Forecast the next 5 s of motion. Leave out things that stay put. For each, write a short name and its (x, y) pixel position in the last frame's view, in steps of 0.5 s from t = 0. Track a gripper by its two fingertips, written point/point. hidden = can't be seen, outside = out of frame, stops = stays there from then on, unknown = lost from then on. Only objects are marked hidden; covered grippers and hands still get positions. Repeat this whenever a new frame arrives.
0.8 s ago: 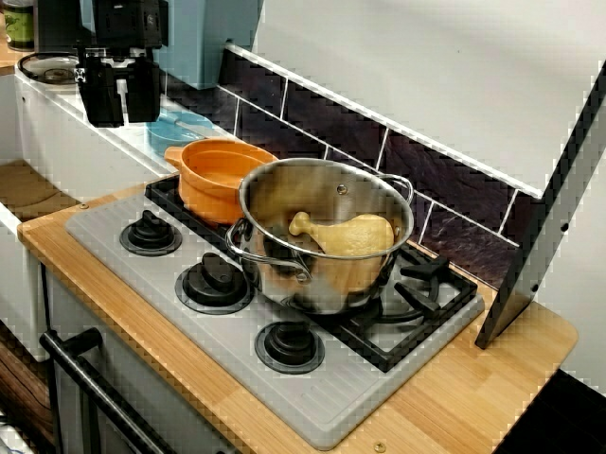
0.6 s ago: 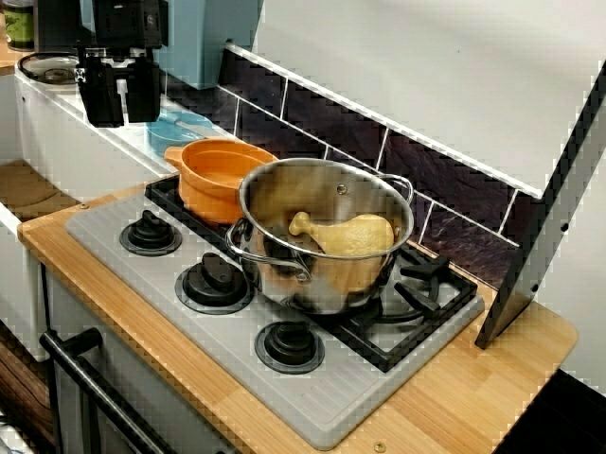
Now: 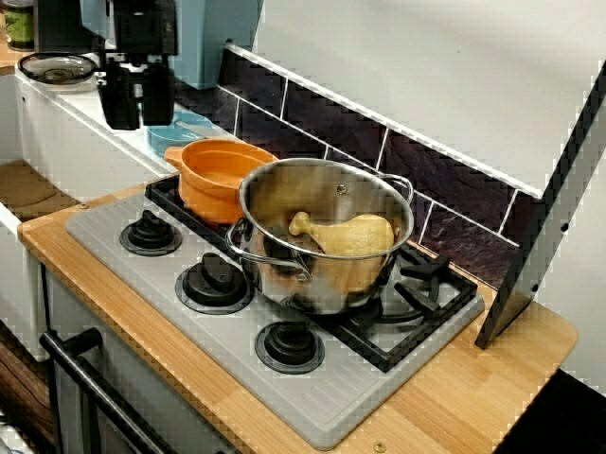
black robot gripper: (125, 128)/(157, 124) (143, 116)/(173, 108) (154, 115)/(184, 105) (154, 106)/(184, 95) (151, 100)/(181, 87) (158, 108)/(187, 93) (165, 115)/(192, 98) (166, 119)/(193, 101) (167, 122)/(194, 103) (167, 124)/(194, 105) (166, 131)/(193, 112)

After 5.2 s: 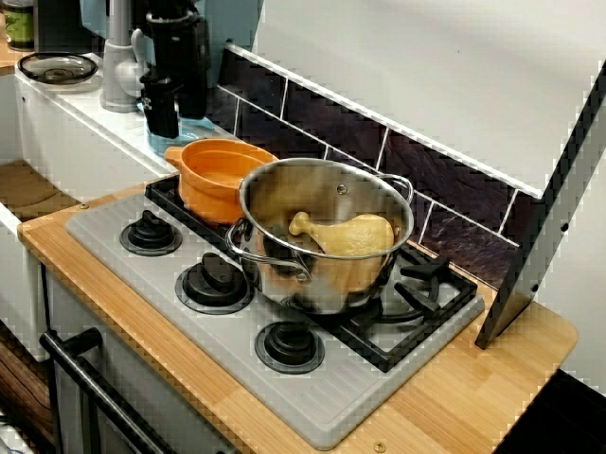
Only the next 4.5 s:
black robot gripper: (166, 136)/(192, 117) (166, 135)/(193, 116) (166, 133)/(193, 115) (166, 131)/(193, 114) (165, 133)/(192, 116) (166, 133)/(193, 116) (166, 132)/(193, 115) (166, 132)/(192, 115) (168, 137)/(193, 120) (170, 141)/(192, 130)

